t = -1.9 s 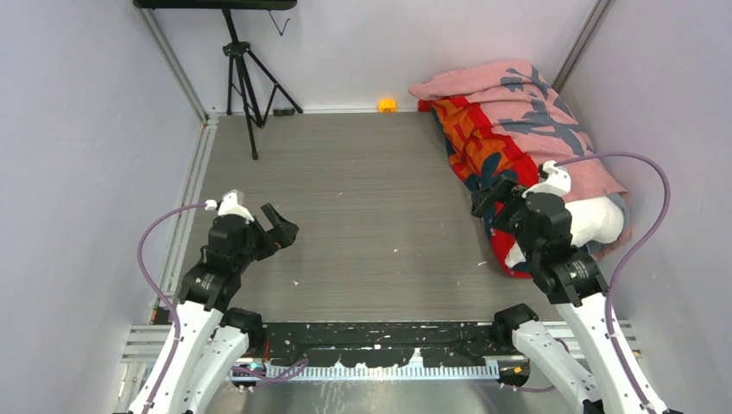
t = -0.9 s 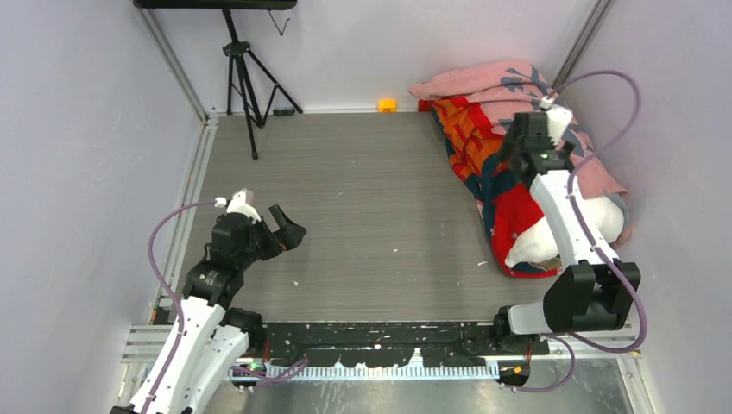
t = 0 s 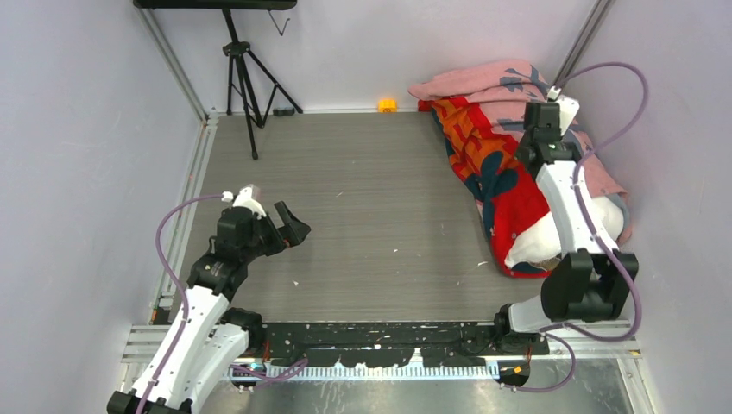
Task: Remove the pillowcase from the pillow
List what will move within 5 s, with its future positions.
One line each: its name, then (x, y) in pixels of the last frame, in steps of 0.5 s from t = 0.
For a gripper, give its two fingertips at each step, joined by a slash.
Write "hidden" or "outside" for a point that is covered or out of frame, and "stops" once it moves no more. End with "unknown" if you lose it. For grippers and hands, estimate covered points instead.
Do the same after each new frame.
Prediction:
white pillow: (535, 172) (508, 178) (424, 190) (405, 192) (405, 189) (414, 174) stops
pink and red patterned pillowcase: (525, 157) (502, 162) (428, 184) (413, 187) (414, 182) (422, 168) stops
robot's left gripper: (281, 237)/(308, 227) (278, 233)/(305, 224) (288, 232)/(313, 225) (306, 252)/(322, 239) (324, 244)/(337, 229) (323, 197)/(331, 183) (302, 230)/(315, 209) (308, 237)/(319, 215) (327, 223)/(337, 201) (341, 196)/(341, 195) (331, 195)/(331, 194)
robot's right gripper: (531, 155)/(532, 155) (501, 112)/(501, 112) (357, 133)/(383, 131) (411, 162)/(443, 162) (414, 200)/(421, 199) (360, 221)/(376, 216) (381, 208)/(410, 198) (388, 207)/(388, 207) (394, 213)/(394, 213) (394, 211)/(396, 211) (384, 213)/(411, 204)

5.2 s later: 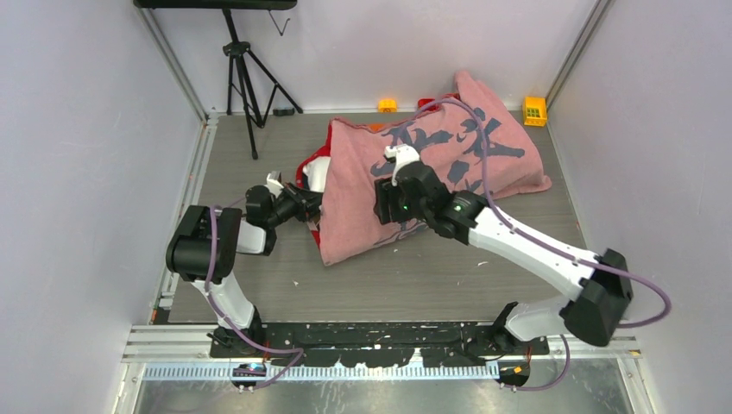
white pillow: (409, 170) (403, 173) (385, 182) (374, 191) (381, 193) (390, 195) (390, 193) (387, 191) (387, 188) (385, 185) (381, 181)
pink and red patterned pillowcase: (421, 166) (425, 165) (421, 167) (417, 176) (428, 176) (432, 176) (433, 176) (434, 175) (436, 173) (434, 171) (432, 164)
robot's left gripper: (331, 196)/(331, 195) (324, 200)/(325, 199) (301, 201)/(301, 201) (303, 206)/(304, 206) (314, 209)/(315, 209) (330, 215)/(331, 214) (332, 211)/(333, 211) (330, 211)/(331, 211) (330, 208)/(331, 208) (327, 203)/(328, 203) (321, 195)/(322, 194)
robot's right gripper: (376, 210)/(395, 203) (404, 198)/(404, 198) (449, 196)/(454, 196) (378, 184)/(401, 176) (326, 173)/(349, 160) (339, 143)/(357, 135) (374, 135)/(400, 129) (408, 147)/(437, 143) (403, 236)/(426, 230) (382, 250)/(403, 244) (395, 243)/(406, 242)

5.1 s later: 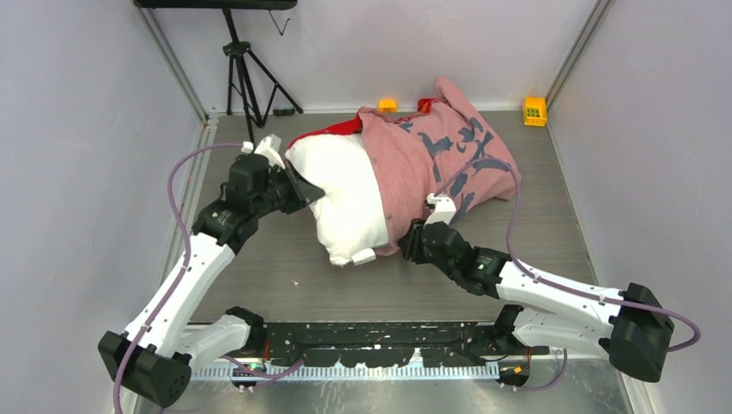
white pillow: (381, 181) (376, 182) (376, 184) (377, 185) (382, 181) (393, 172) (396, 166) (389, 158) (384, 158) (381, 162) (377, 178)
robot's left gripper: (320, 192)/(321, 191) (319, 190)/(320, 190) (325, 196)/(326, 195) (328, 197)/(329, 196) (321, 198)/(332, 192) (279, 195)/(294, 180) (311, 216)/(321, 198) (345, 210)/(355, 196) (374, 217)/(384, 209) (307, 196)/(329, 186) (316, 214)/(332, 193)
robot's right gripper: (400, 241)/(411, 241) (431, 226)/(452, 229) (391, 211)/(416, 196) (333, 242)/(359, 214) (356, 215)/(356, 214) (392, 186)/(393, 186) (391, 178)/(392, 177) (389, 161)/(390, 161) (406, 147)/(407, 147) (389, 152)/(390, 152) (363, 181)/(365, 181)

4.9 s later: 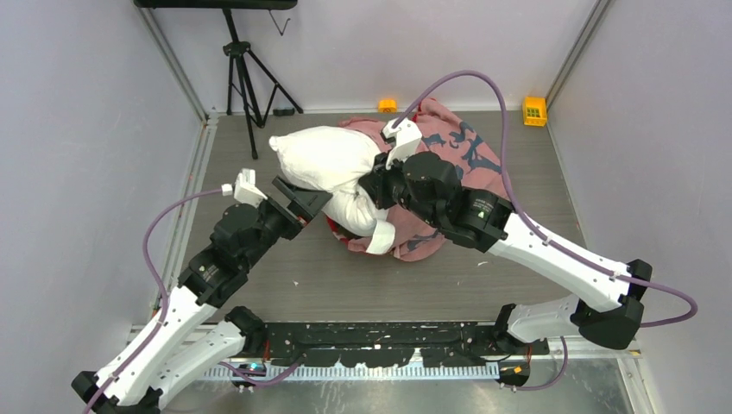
white pillow: (376, 177) (379, 180) (375, 187) (371, 190) (366, 193) (343, 201) (338, 201) (344, 204) (352, 210) (357, 214) (360, 211)
pink and red patterned pillowcase: (431, 178) (436, 176) (436, 177) (435, 176) (433, 176) (413, 178) (410, 177) (414, 181) (423, 187) (424, 189) (431, 186)
robot's left gripper: (313, 210)/(330, 192) (316, 216)/(321, 188) (324, 213)/(333, 184) (321, 200)/(322, 199) (314, 205)/(315, 204) (270, 213)/(271, 212) (269, 210)/(270, 209) (285, 213)/(286, 212) (306, 221)/(307, 222) (312, 225)/(313, 226) (313, 225)/(314, 226)
robot's right gripper: (363, 177)/(364, 177) (365, 187)/(366, 186) (350, 205)/(351, 205) (356, 206)/(384, 189) (373, 204)/(407, 191) (431, 187)/(464, 188) (433, 182)/(463, 183) (419, 154)/(451, 153) (368, 133)/(397, 130) (361, 146)/(391, 137) (380, 147)/(383, 146)

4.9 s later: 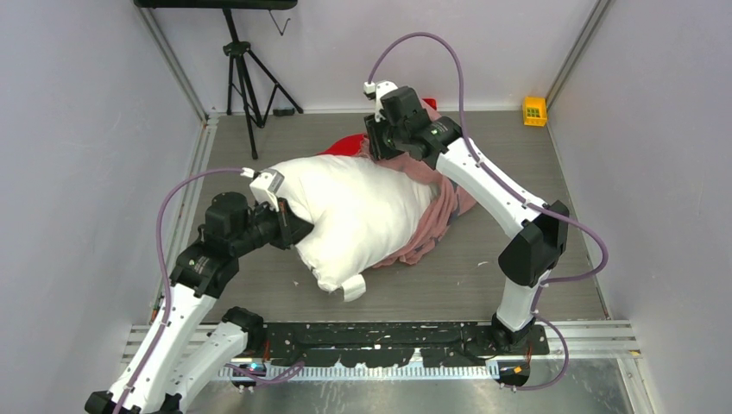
white pillow: (357, 214) (369, 203) (362, 199) (349, 195) (344, 188) (341, 190) (340, 191) (340, 191) (342, 190) (353, 192) (359, 198)
pink and red patterned pillowcase: (424, 188) (453, 180) (451, 180) (443, 182) (435, 184) (429, 183) (426, 183) (426, 183) (423, 178) (430, 174) (441, 188)
robot's left gripper: (313, 225)/(314, 226) (312, 222)/(313, 223) (301, 208)/(302, 208) (278, 206)/(279, 205) (247, 184)/(275, 167) (266, 195)/(294, 181) (299, 215)/(336, 215) (280, 216)/(316, 215) (300, 218)/(305, 216) (292, 208)/(293, 207) (290, 202)/(291, 202)
robot's right gripper: (370, 152)/(380, 148) (451, 132)/(452, 132) (477, 131)/(483, 134) (480, 128)/(504, 144) (454, 157)/(482, 170) (413, 187)/(445, 192) (367, 223)/(401, 221) (364, 216)/(398, 218) (389, 212)/(403, 214) (453, 200)/(457, 202) (467, 193)/(471, 195)

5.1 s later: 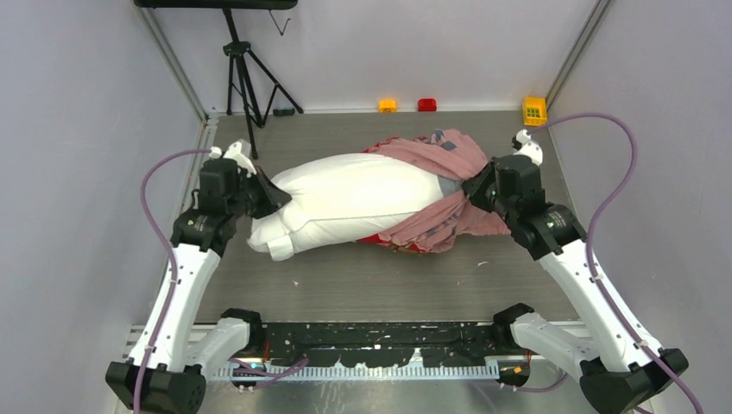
white pillow: (359, 199) (364, 193) (364, 197) (364, 197) (362, 196) (362, 192) (358, 195) (366, 236) (366, 216) (368, 200) (366, 198)
pink and red patterned pillowcase: (443, 192) (460, 188) (451, 196) (453, 191) (456, 189) (455, 181) (446, 182) (465, 234) (441, 215) (432, 190) (427, 188)
robot's left gripper: (286, 196)/(286, 196) (288, 181)/(289, 181) (304, 183)/(305, 182) (305, 182)/(307, 181) (302, 183)/(303, 181) (296, 181)/(297, 180) (284, 181)/(287, 180) (262, 194)/(286, 181) (234, 186)/(266, 171) (271, 215)/(300, 203) (285, 212)/(317, 202)
robot's right gripper: (468, 184)/(472, 186) (467, 138)/(472, 140) (424, 149)/(456, 154) (377, 213)/(411, 207) (375, 217)/(405, 215) (463, 199)/(474, 204) (450, 184)/(451, 184) (441, 167)/(442, 168) (423, 148)/(437, 154) (410, 151)/(445, 152) (373, 184)/(408, 179)

